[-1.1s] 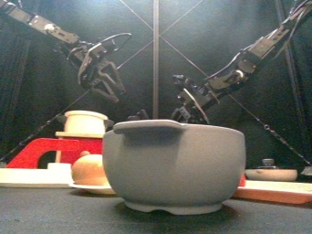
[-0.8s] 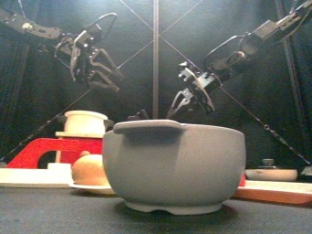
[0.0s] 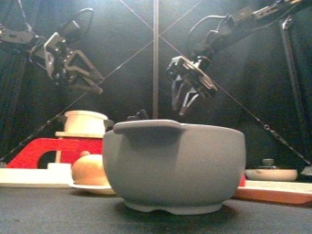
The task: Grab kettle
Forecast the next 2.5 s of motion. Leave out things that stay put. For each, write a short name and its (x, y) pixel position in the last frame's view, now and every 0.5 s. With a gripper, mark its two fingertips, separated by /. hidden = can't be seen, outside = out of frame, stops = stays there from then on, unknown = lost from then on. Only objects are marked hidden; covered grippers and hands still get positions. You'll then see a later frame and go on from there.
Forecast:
right gripper: (175, 110)/(181, 115) (181, 140)/(192, 142) (182, 157)/(195, 158) (183, 159)/(195, 160) (187, 158)/(194, 159) (189, 151)/(195, 152)

